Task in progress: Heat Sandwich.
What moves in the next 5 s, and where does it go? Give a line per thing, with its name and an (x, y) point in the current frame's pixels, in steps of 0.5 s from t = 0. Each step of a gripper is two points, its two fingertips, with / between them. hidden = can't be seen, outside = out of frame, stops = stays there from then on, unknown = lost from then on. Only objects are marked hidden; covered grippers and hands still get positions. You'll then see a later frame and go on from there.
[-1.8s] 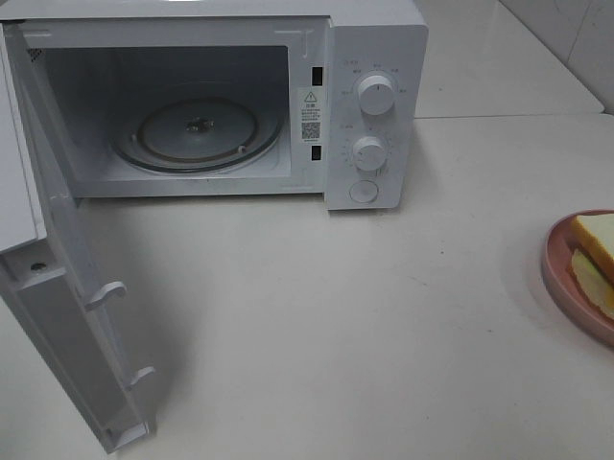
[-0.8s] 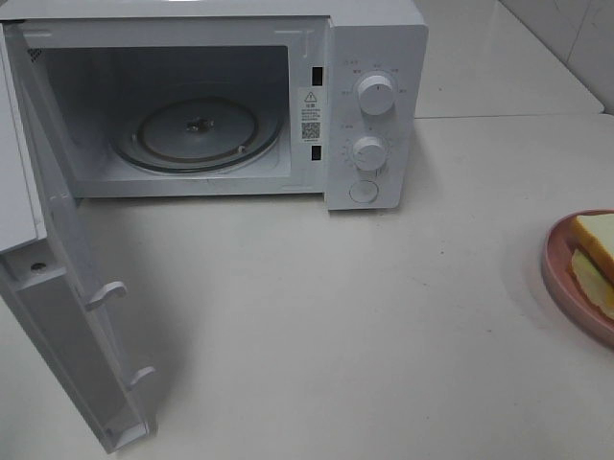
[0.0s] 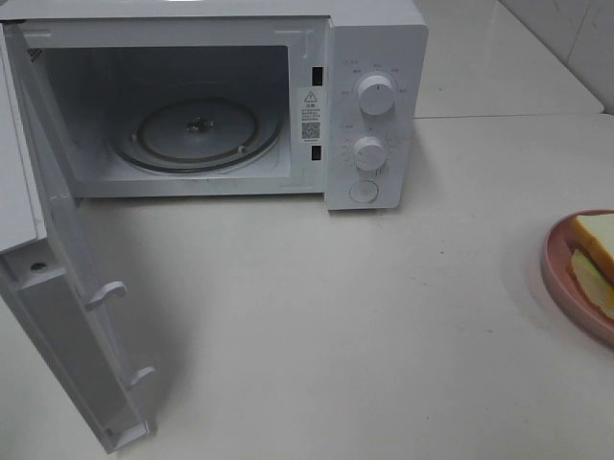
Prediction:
white microwave door: (56, 226) (56, 226) (56, 226) (56, 226) (56, 226) (59, 225) (122, 195) (159, 162) (168, 142) (169, 132) (169, 125)
black robot gripper: outside outside outside outside outside outside (71, 165)/(71, 176) (153, 153)/(152, 163) (222, 135)/(223, 144) (218, 122)/(220, 131) (203, 118)/(205, 126)

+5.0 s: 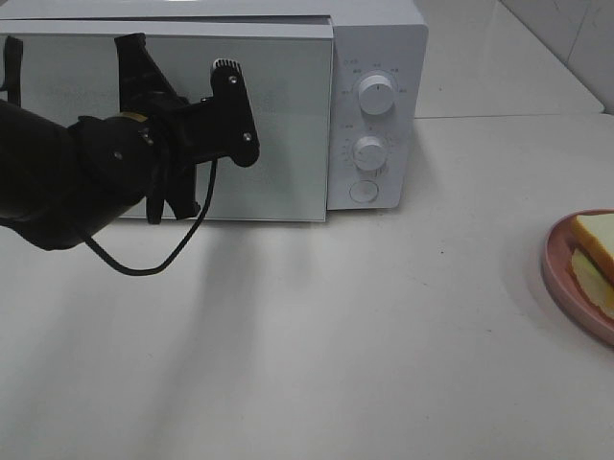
black robot gripper: (203, 118)/(205, 126) (211, 134)/(213, 143) (217, 136)/(218, 145) (217, 134)/(219, 143) (251, 140)/(252, 150) (295, 148)/(292, 159) (160, 123)/(159, 134) (51, 100)/(51, 110) outside outside outside

